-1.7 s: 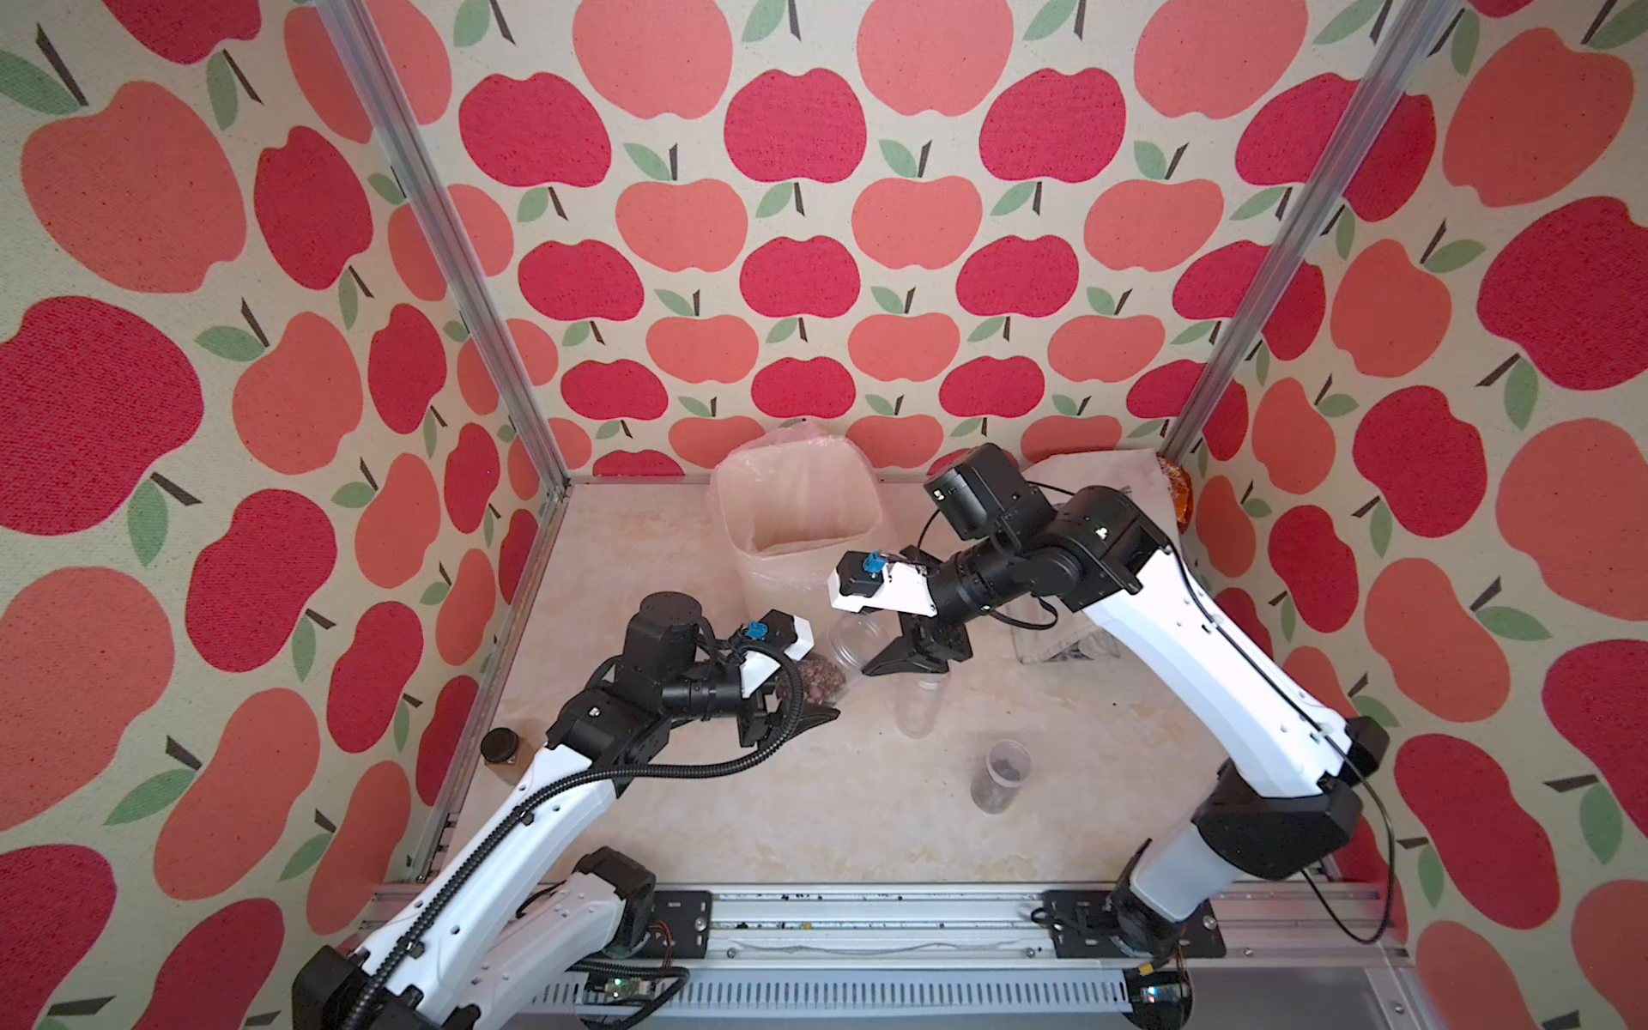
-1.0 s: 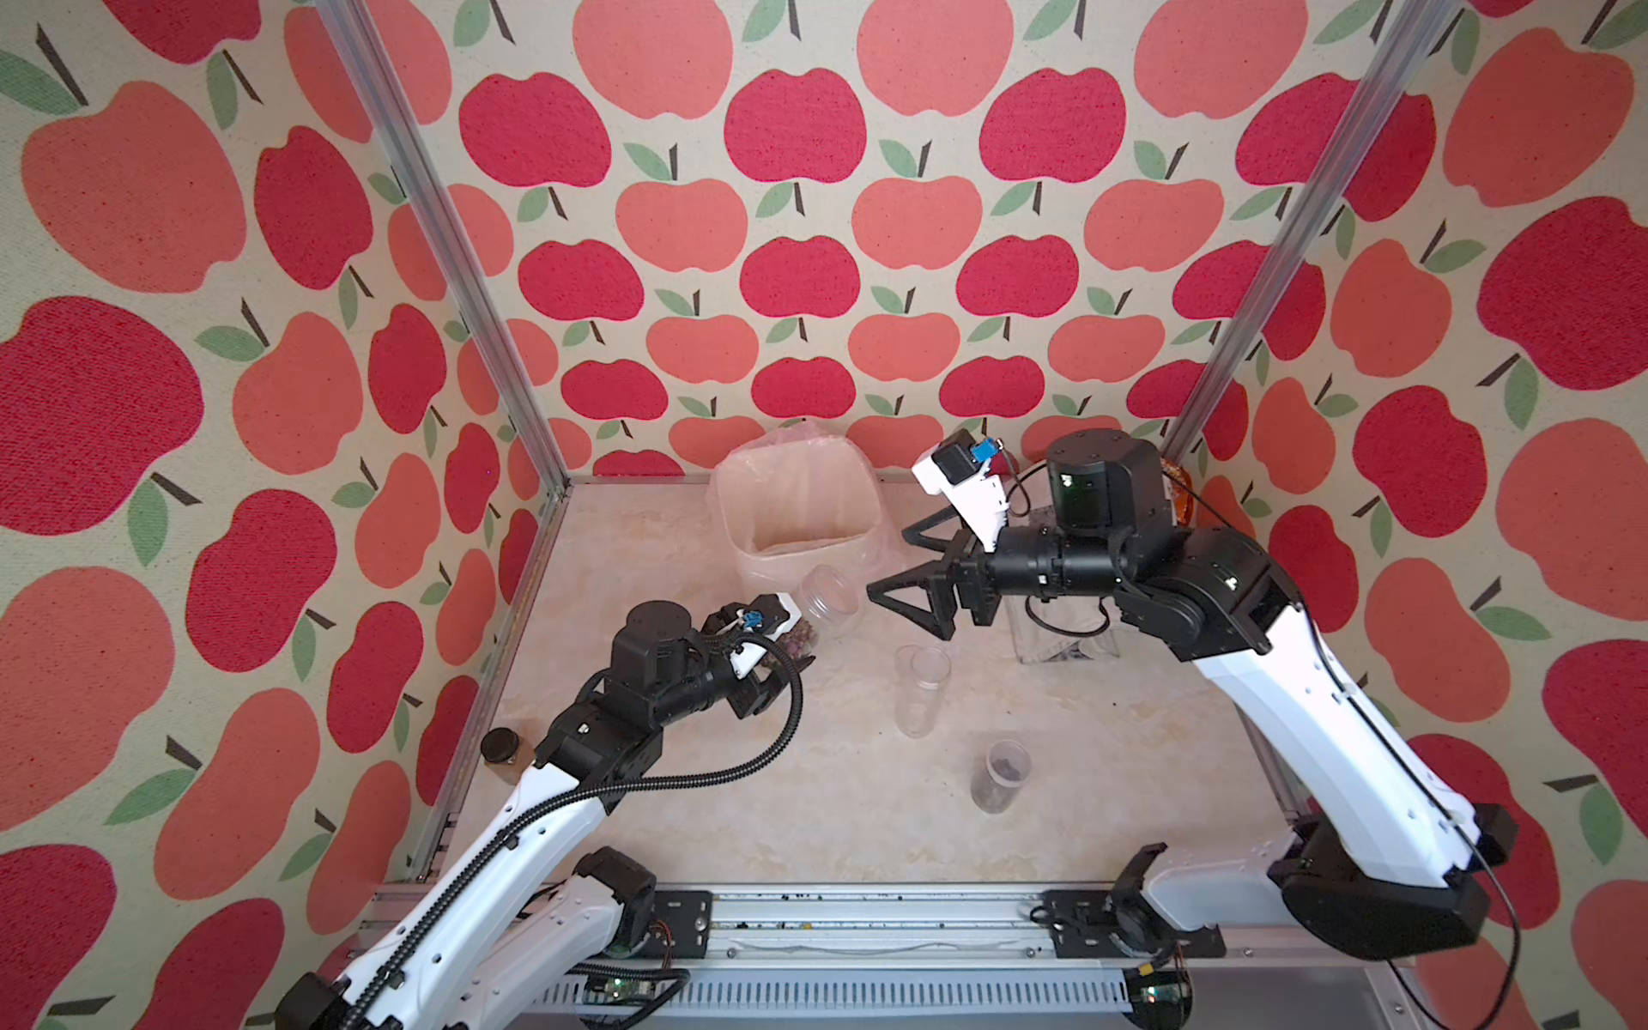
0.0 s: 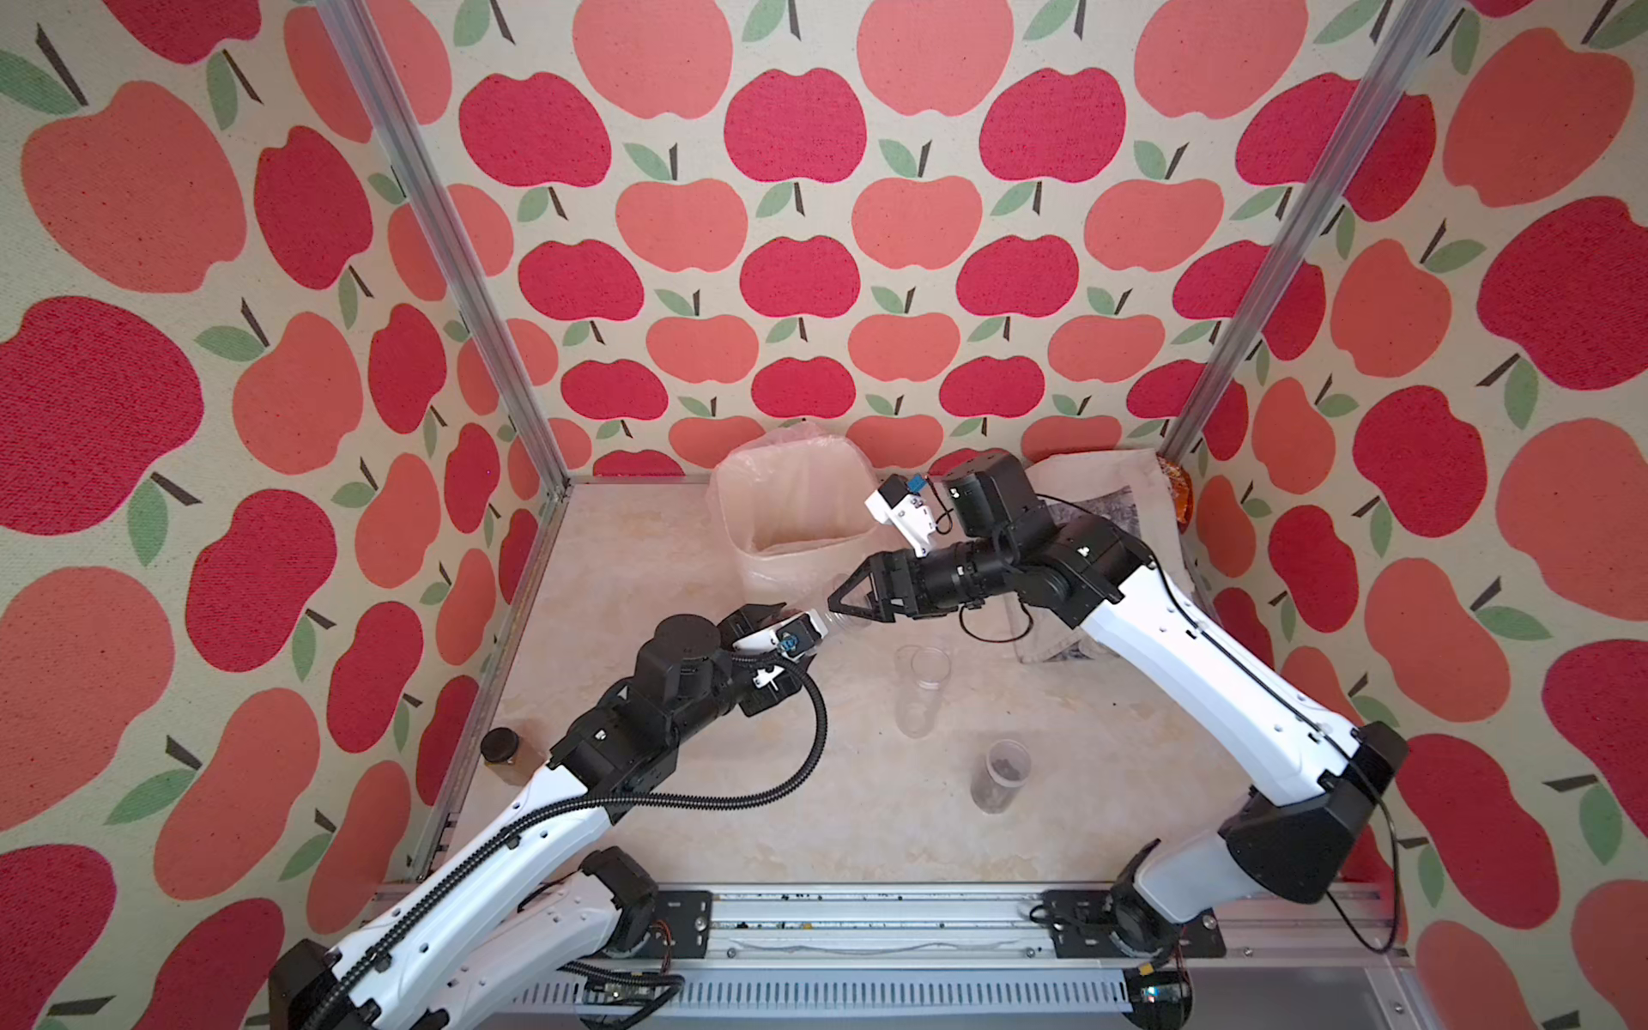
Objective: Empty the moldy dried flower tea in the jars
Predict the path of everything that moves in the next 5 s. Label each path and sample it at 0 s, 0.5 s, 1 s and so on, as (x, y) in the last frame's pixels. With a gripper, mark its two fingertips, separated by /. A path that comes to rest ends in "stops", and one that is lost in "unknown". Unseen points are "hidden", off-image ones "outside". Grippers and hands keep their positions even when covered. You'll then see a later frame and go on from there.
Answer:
clear jar of dried flower tea: (811, 623) (815, 634) (824, 655) (809, 632) (809, 613) (806, 615) (806, 618) (813, 641) (811, 654) (771, 622) (732, 586)
clear round jar lid: (842, 600) (844, 611) (851, 626) (832, 604) (832, 590) (834, 595) (834, 597) (840, 615) (847, 633) (856, 665) (860, 716)
robot's left gripper: (784, 606)/(811, 652) (787, 616)/(814, 662) (817, 658)/(831, 708) (792, 637)/(816, 682) (779, 606)/(808, 651) (775, 603)/(804, 647) (774, 605)/(803, 648) (793, 633)/(817, 680) (801, 659)/(821, 704) (746, 619)/(781, 656) (695, 601)/(738, 627)
robot's right gripper: (830, 604)/(867, 603) (830, 623)/(854, 602) (859, 670)/(849, 613) (837, 646)/(846, 565) (840, 577)/(890, 559) (822, 595)/(871, 588) (819, 603)/(850, 599) (840, 640)/(849, 597) (861, 648)/(852, 594) (861, 695)/(851, 640) (848, 737)/(843, 685)

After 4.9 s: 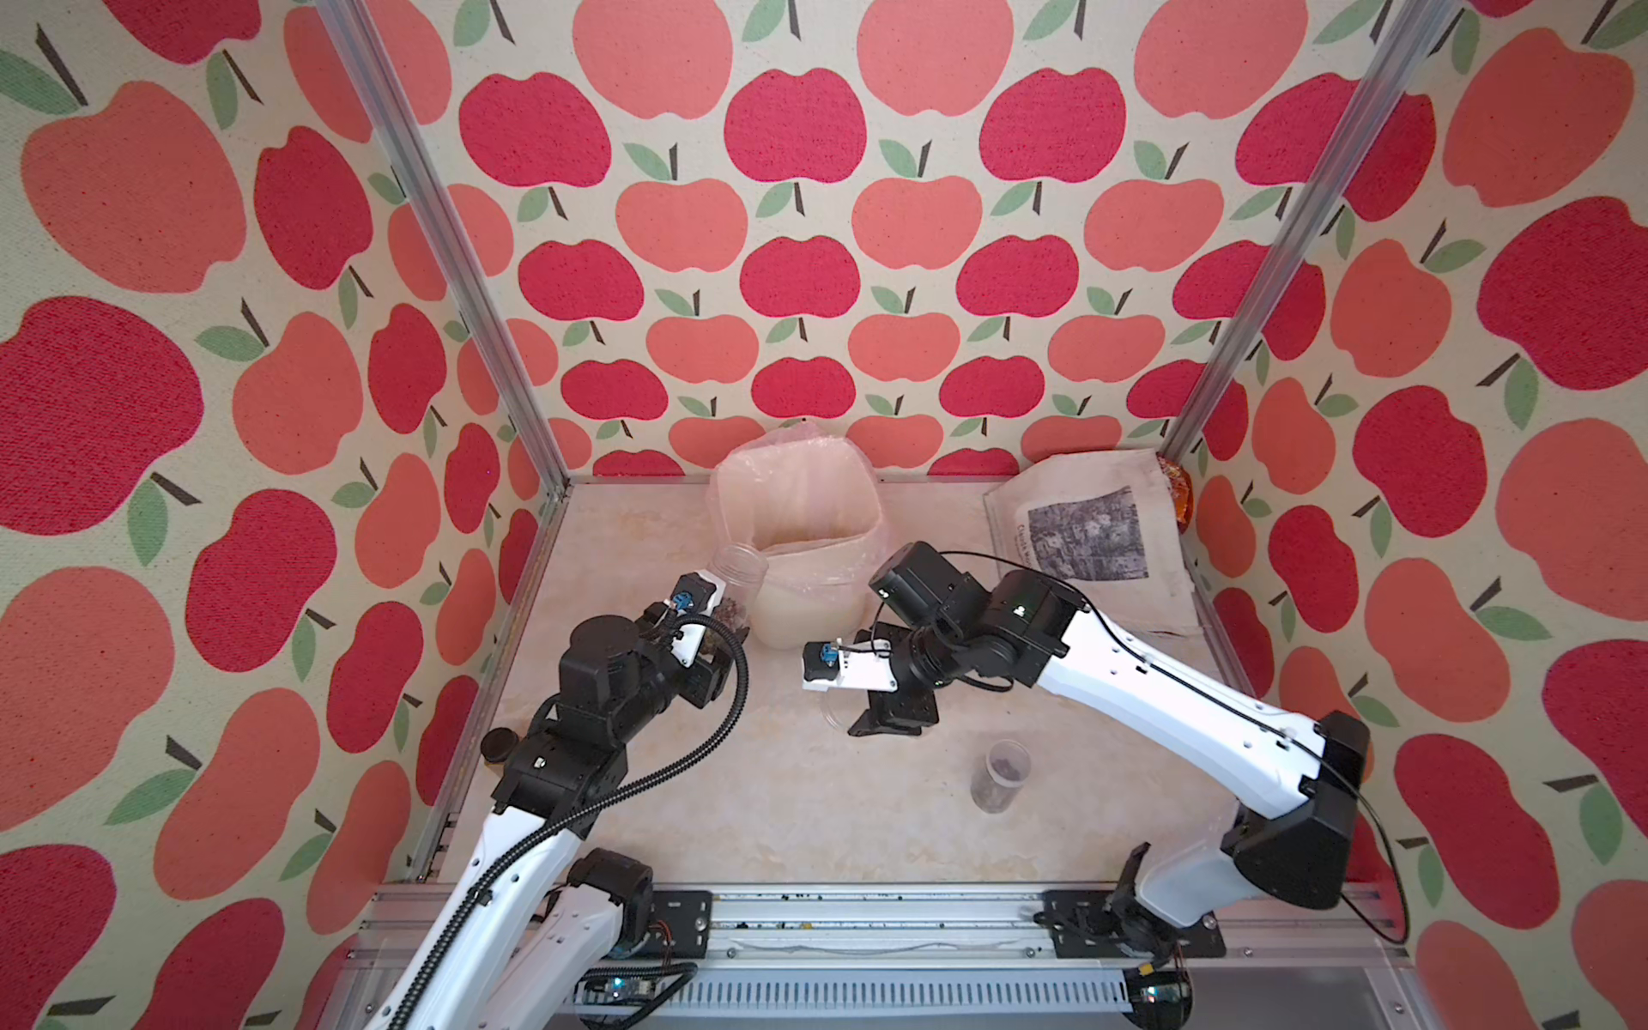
clear jar of dried flower tea: (734, 587) (724, 582) (715, 578) (713, 577) (713, 577) (712, 556) (711, 536) (740, 496) hidden hidden hidden
clear round jar lid: (863, 708) (852, 749) (842, 790) (835, 801) stops
robot's left gripper: (702, 602)/(745, 630) (682, 598)/(727, 621) (684, 597)/(728, 622) (684, 597)/(728, 622) (685, 598)/(730, 622) (688, 599)/(732, 623) (681, 557)/(727, 583) (693, 500)/(732, 535) (707, 476)/(730, 519) (715, 454)/(724, 502) (734, 443)/(732, 490)
robot's right gripper: (852, 732)/(846, 679) (831, 779)/(826, 729) (824, 813)/(820, 764) (830, 822)/(829, 774) (831, 831)/(831, 784) (828, 839)/(831, 778) (808, 802)/(816, 722) (833, 708)/(865, 634) (843, 695)/(881, 630) (860, 690)/(901, 629) (867, 686)/(910, 628)

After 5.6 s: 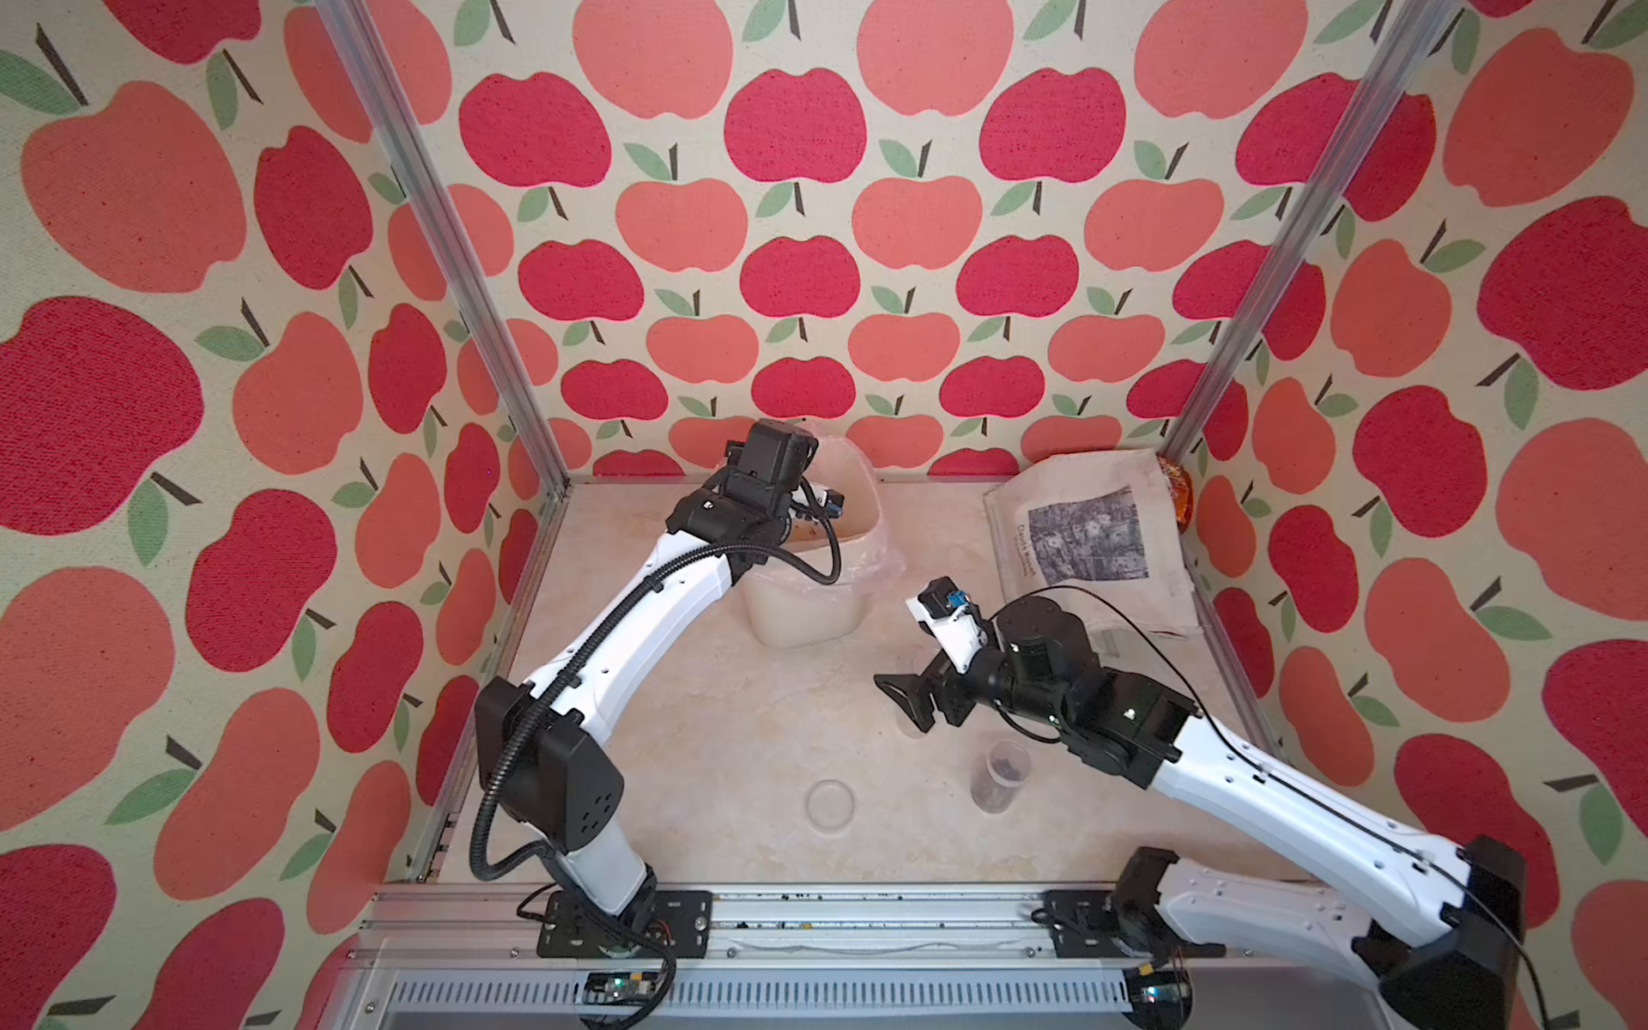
robot's left gripper: (745, 449)/(736, 495) (752, 462)/(740, 507) (761, 468)/(749, 513) (733, 464)/(735, 511) (727, 465)/(741, 512) (733, 471)/(748, 518) (737, 474)/(751, 521) (741, 471)/(755, 519) (739, 475)/(753, 522) (737, 473)/(751, 520) (711, 454)/(736, 513)
robot's right gripper: (876, 679)/(922, 627) (875, 682)/(920, 631) (879, 676)/(924, 628) (895, 598)/(937, 570) (868, 486)/(889, 494) (821, 453)/(833, 466) (793, 464)/(803, 477) (787, 471)/(788, 474) (786, 474)/(787, 477) (788, 473)/(788, 475) (810, 456)/(810, 460)

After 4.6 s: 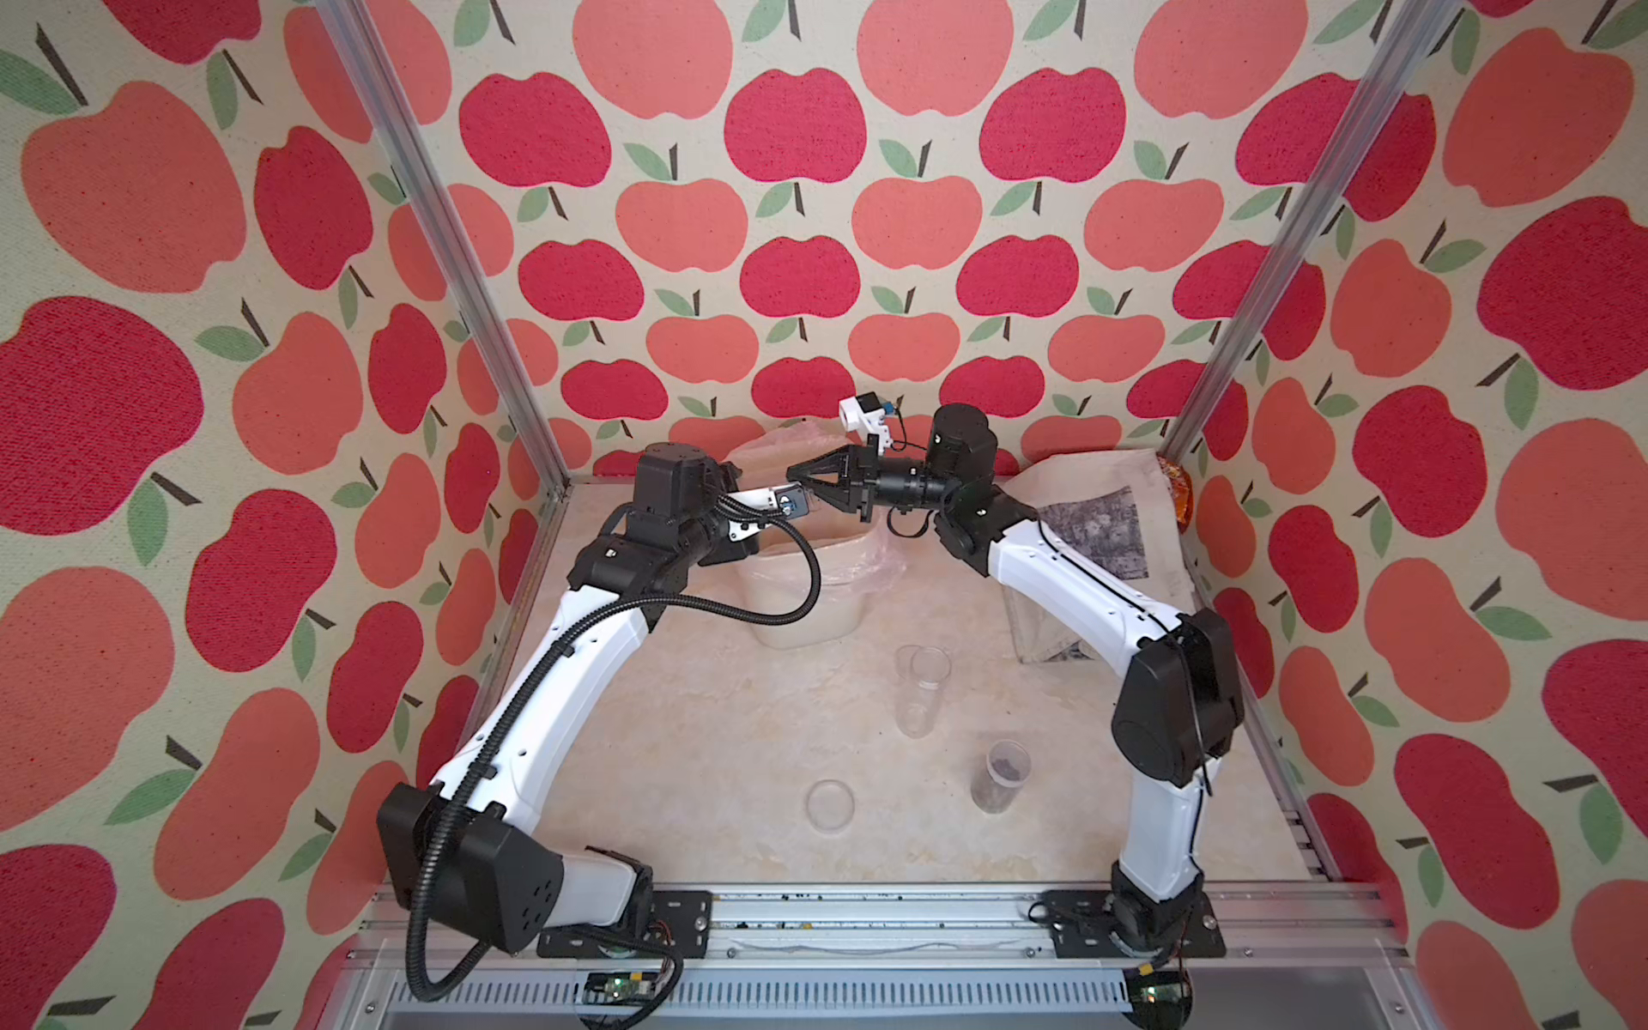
clear jar of dried flower tea: (778, 487) (793, 476) (793, 466) (791, 454) (779, 459) (776, 461) (772, 464) (768, 469) (765, 473) (762, 479) (775, 484)
robot's left gripper: (736, 472)/(751, 521) (707, 451)/(736, 513) (659, 433)/(742, 469) (686, 478)/(721, 432) (731, 481)/(746, 425) (741, 453)/(744, 419) (734, 458)/(740, 424) (725, 461)/(736, 429) (717, 455)/(732, 425) (717, 451)/(745, 427) (743, 443)/(784, 434)
robot's right gripper: (789, 472)/(790, 475) (811, 455)/(811, 458) (816, 447)/(816, 450) (822, 438)/(822, 441) (803, 443)/(802, 446) (794, 445)/(794, 448) (802, 438)/(798, 454) (824, 437)/(822, 463) (846, 440)/(854, 467) (865, 466)/(886, 486) (885, 519)/(921, 521)

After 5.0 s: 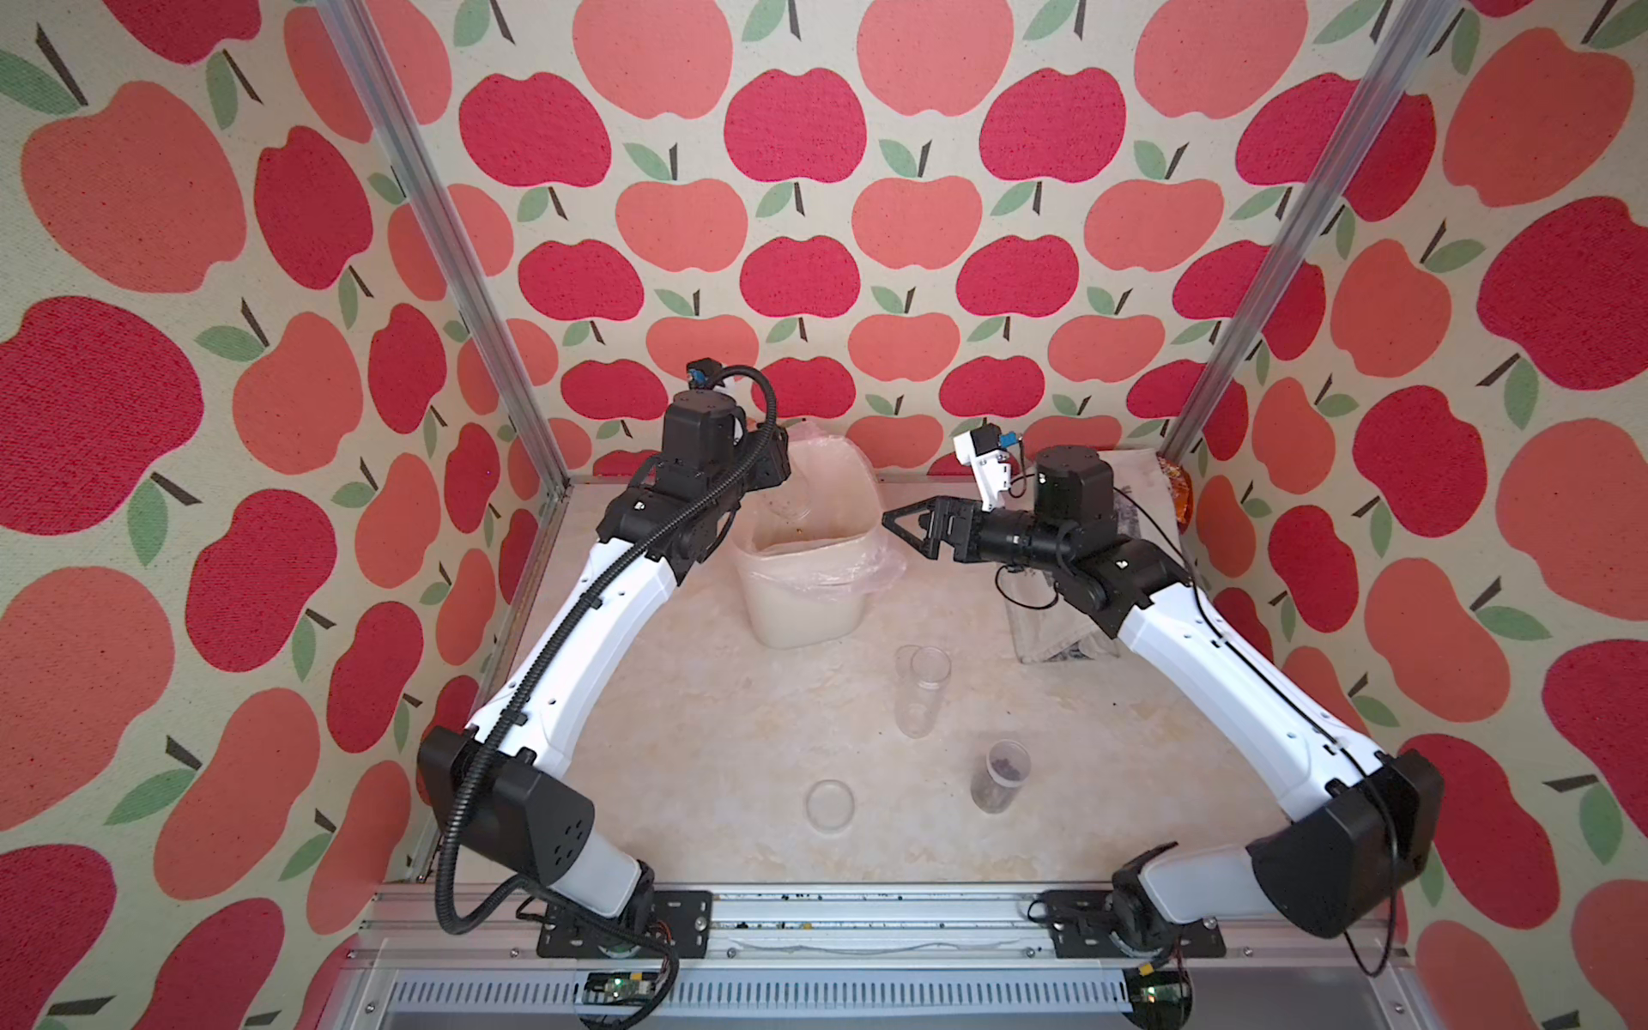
robot's left gripper: (743, 443)/(785, 434) (783, 444)/(826, 455) (780, 428)/(826, 431) (760, 431)/(806, 439) (791, 432)/(837, 445) (792, 424)/(838, 439) (781, 425)/(827, 438) (788, 421)/(833, 435) (771, 432)/(817, 441) stops
robot's right gripper: (885, 519)/(921, 521) (909, 570)/(954, 563) (916, 583)/(961, 577) (919, 589)/(964, 583) (922, 589)/(968, 583) (923, 592)/(969, 587) stops

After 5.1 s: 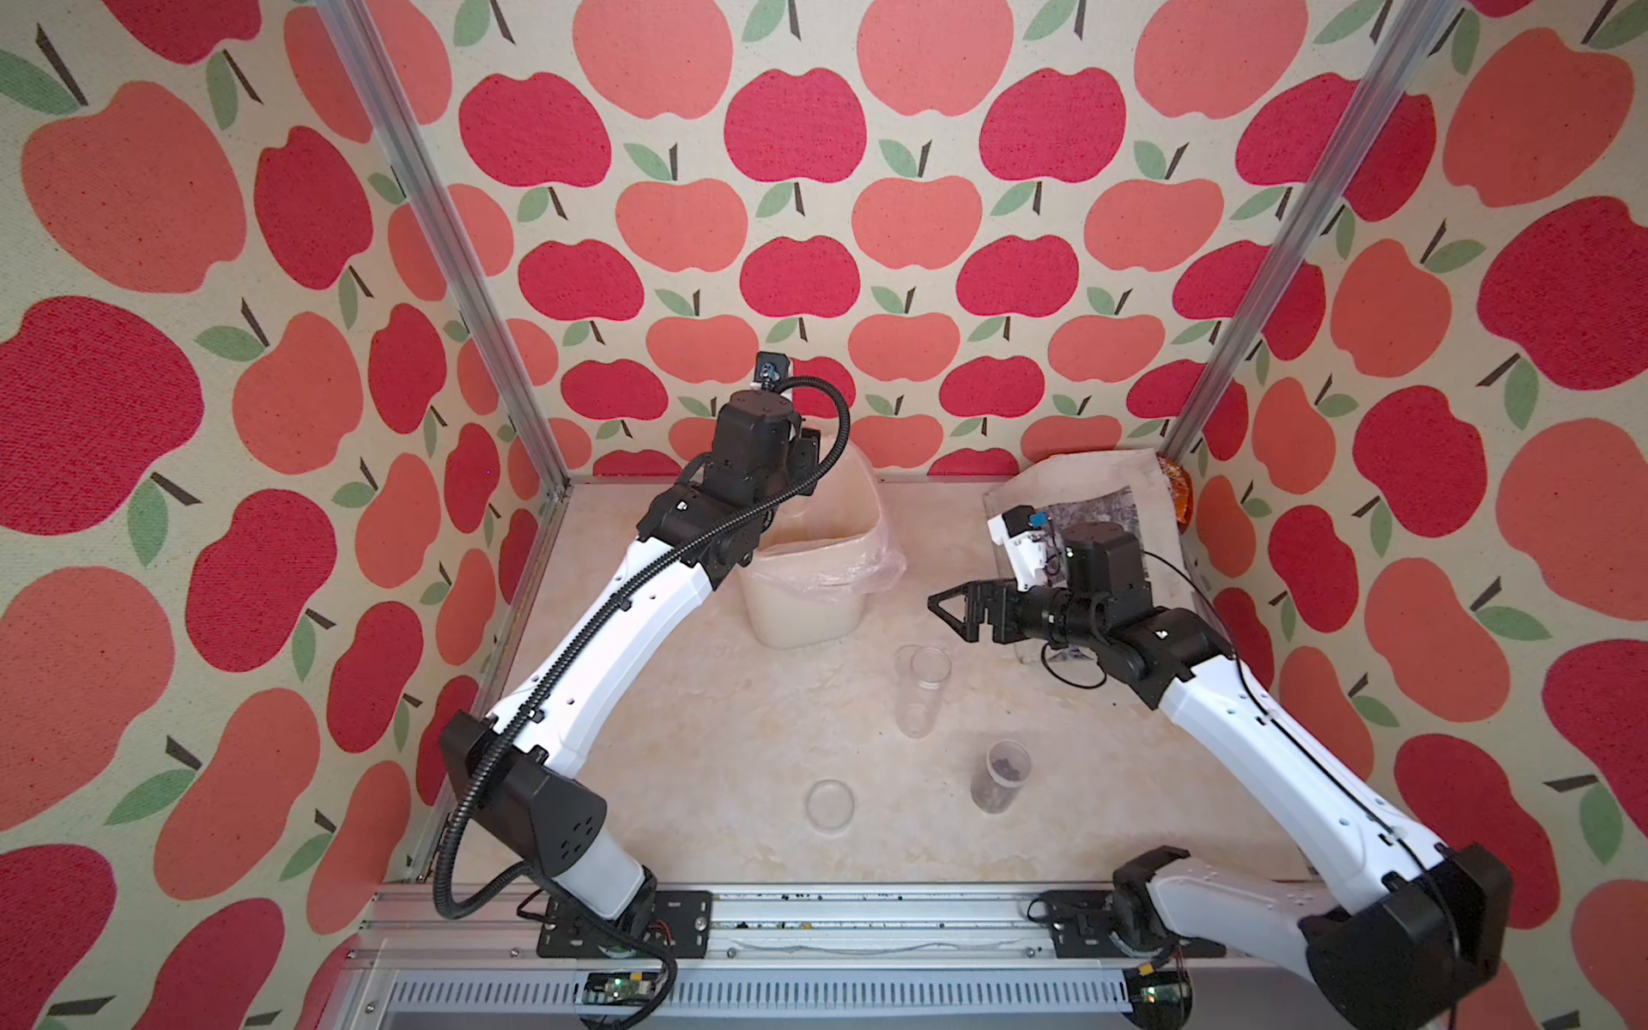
clear jar of dried flower tea: hidden (767, 505) (773, 510) (779, 515) (784, 518) (785, 520) (785, 522) (785, 526) (800, 542) (820, 565) (841, 581)
robot's left gripper: (764, 429)/(811, 435) (738, 438)/(784, 437) (701, 452)/(731, 430) (732, 491)/(740, 463) (747, 496)/(751, 468) (749, 499)/(754, 472) (751, 502)/(755, 474) (749, 504)/(753, 476) (741, 524)/(758, 486) (731, 537)/(759, 500) (716, 543)/(754, 510)
robot's right gripper: (930, 602)/(976, 597) (930, 603)/(975, 597) (920, 558)/(946, 563) (869, 530)/(880, 539) (838, 513)/(845, 526) (800, 512)/(806, 525) (793, 516)/(798, 526) (794, 519)/(800, 527) (813, 544)/(827, 543) (838, 570)/(860, 561) (857, 587)/(884, 574)

